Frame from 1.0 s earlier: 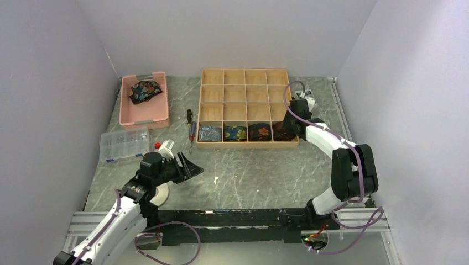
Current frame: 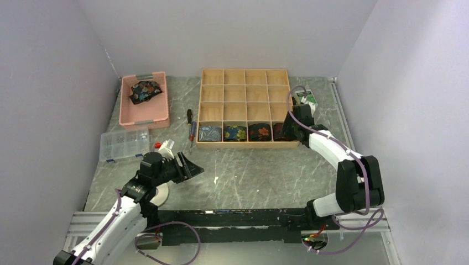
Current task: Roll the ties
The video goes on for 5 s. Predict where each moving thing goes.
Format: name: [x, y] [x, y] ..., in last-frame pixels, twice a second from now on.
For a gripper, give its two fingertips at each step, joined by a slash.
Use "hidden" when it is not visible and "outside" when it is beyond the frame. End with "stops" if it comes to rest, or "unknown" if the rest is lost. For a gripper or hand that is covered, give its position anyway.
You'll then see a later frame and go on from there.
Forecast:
robot's left gripper: [195, 173]/[203, 169] [195, 173]/[202, 170] [195, 173]/[202, 169] [188, 173]/[199, 168] [177, 170]/[191, 161] [170, 159]/[186, 151] [163, 156]/[181, 149] [163, 156]/[180, 150] [159, 153]/[177, 147] [150, 143]/[170, 135] [158, 124]/[179, 121]
robot's right gripper: [284, 131]/[295, 135] [284, 126]/[293, 129] [281, 125]/[291, 128] [280, 115]/[293, 119] [276, 119]/[290, 122] [274, 143]/[286, 146] [270, 149]/[280, 153] [267, 145]/[277, 148] [269, 129]/[286, 136] [294, 114]/[313, 124] [280, 114]/[302, 120]

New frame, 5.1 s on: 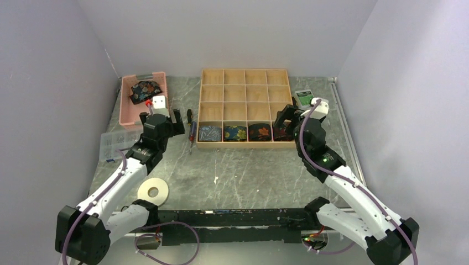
robot's left gripper: [158, 122]/[179, 119] [153, 127]/[173, 127] [155, 131]/[175, 133] [149, 135]/[168, 135] [153, 132]/[172, 133] [149, 129]/[168, 128] stops
robot's right gripper: [280, 112]/[301, 118] [295, 118]/[315, 126] [316, 130]/[337, 141] [313, 135]/[332, 145] [303, 131]/[323, 137] [299, 129]/[319, 132] stops

